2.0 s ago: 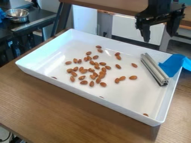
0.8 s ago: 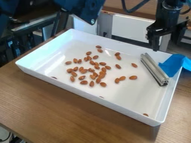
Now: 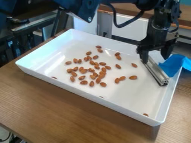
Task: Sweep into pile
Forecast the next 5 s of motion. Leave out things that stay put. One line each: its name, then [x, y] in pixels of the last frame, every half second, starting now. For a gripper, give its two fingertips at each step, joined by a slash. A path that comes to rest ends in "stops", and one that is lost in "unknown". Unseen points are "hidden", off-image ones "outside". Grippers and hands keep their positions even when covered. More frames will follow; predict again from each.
silver metal bar: [155, 69] [155, 69] [155, 69] [151, 70] [141, 71] [117, 68] [89, 65] [65, 64] [71, 63] [102, 66] [129, 77]
brown almonds: [96, 70] [96, 70] [96, 70] [96, 70] [96, 70] [93, 71] [82, 71] [67, 71] [61, 71] stops
black robot gripper: [145, 63]/[165, 59] [143, 65]/[163, 61] [141, 68]/[161, 64] [142, 73]/[155, 69] [135, 73]/[145, 70] [112, 70]/[122, 68] [84, 68]/[95, 66] [59, 68]/[71, 66] [66, 67]/[77, 64] [96, 70]/[107, 67] [122, 80]/[136, 79]

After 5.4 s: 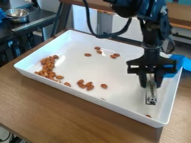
silver metal bar: [151, 85] [154, 93] [144, 92] [131, 89] [117, 86] [118, 86] [128, 90] [138, 93] [139, 94] [127, 90] [115, 87]
black robot gripper: [144, 88]/[158, 88] [147, 95]/[162, 96] [138, 93]/[152, 95] [125, 89]/[138, 91] [112, 86]/[125, 88] [113, 86]/[125, 88] [122, 89]/[135, 91] [132, 92]/[145, 94] [133, 92]/[146, 94] [121, 89]/[134, 91] [109, 86]/[122, 89]

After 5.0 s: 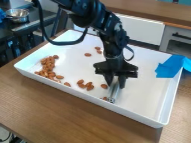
silver metal bar: [115, 87] [99, 82] [78, 76] [66, 67] [83, 59] [120, 58] [125, 62] [122, 64] [116, 60] [108, 55] [101, 52]
brown almonds: [60, 71] [59, 71] [56, 70] [52, 69] [50, 68] [50, 68] [50, 68] [50, 68] [51, 66] [51, 63] [51, 63]
black robot gripper: [109, 86]/[122, 89] [94, 81]/[106, 83] [74, 75]/[86, 77] [62, 66]/[73, 68] [78, 59]/[90, 61] [114, 60]/[127, 60] [119, 64]/[130, 64] [117, 66]/[128, 66] [112, 63]/[122, 62] [103, 59]/[113, 58] [97, 54]/[106, 53]

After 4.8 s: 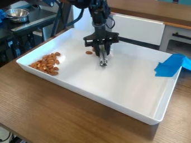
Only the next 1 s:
silver metal bar: [102, 53] [99, 49] [96, 47]
black robot gripper: [98, 56]/[108, 55] [94, 52]/[104, 49] [91, 50]/[99, 46]

